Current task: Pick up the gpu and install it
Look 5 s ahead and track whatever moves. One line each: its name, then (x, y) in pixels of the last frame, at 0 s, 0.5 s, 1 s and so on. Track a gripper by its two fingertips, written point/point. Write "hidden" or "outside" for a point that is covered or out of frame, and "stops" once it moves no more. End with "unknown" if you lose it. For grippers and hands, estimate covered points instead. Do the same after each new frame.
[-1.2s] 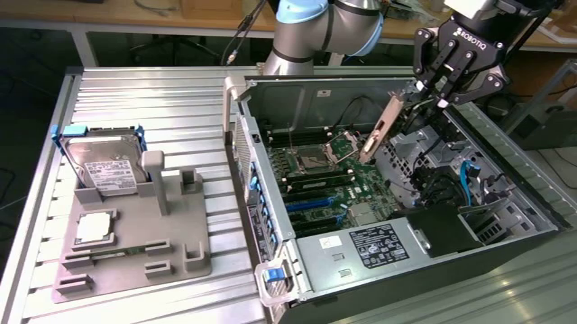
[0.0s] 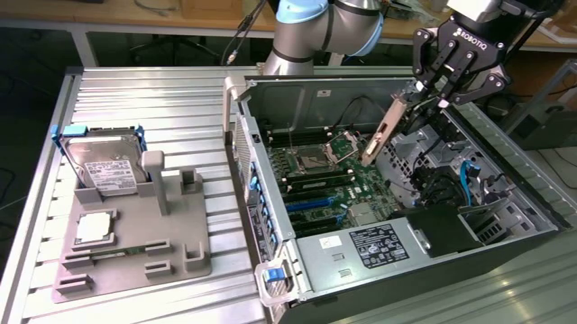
graphics card with metal bracket: (407, 118) (406, 118) (405, 118) (402, 119) (396, 119) (389, 120) (387, 120) (385, 120) (383, 120) stops
gripper: (418, 105)/(427, 113) (418, 106)/(427, 113) (417, 105)/(426, 113) (416, 106)/(425, 114) (414, 108)/(422, 116) (405, 109)/(413, 117) (404, 109)/(412, 117) (403, 109)/(410, 117) (402, 110)/(409, 117) stops

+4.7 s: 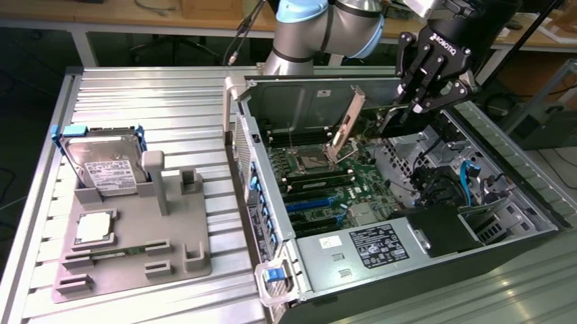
graphics card with metal bracket: (380, 120) (378, 120) (376, 120) (373, 121) (369, 121) (365, 122) (362, 122) (359, 123) (355, 124) (350, 124) (347, 125)
gripper: (399, 110)/(405, 118) (399, 110)/(405, 118) (398, 110)/(404, 118) (393, 110)/(400, 118) (390, 111)/(396, 119) (386, 111)/(393, 119) (383, 111)/(389, 120) (380, 112)/(386, 120) (376, 112)/(382, 120) (372, 113)/(378, 121) (369, 113)/(375, 121)

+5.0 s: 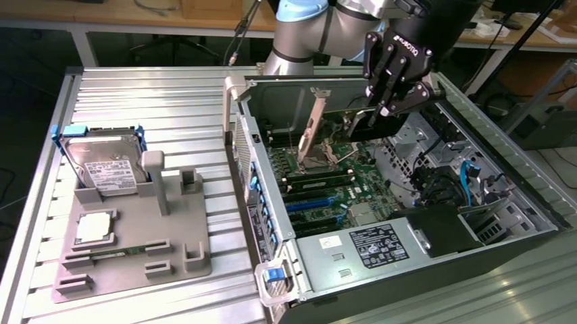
graphics card with metal bracket: (347, 125) (345, 125) (343, 125) (343, 125) (343, 126) (343, 127) (343, 128) (343, 128) (342, 131) (340, 135) (338, 139)
gripper: (369, 113)/(375, 121) (366, 113)/(372, 121) (364, 113)/(370, 122) (362, 114)/(368, 122) (363, 114)/(370, 123) (364, 115)/(370, 123) (363, 116)/(369, 124) (363, 116)/(369, 124) (363, 118)/(369, 126) (361, 122)/(367, 130) (360, 126)/(365, 134)

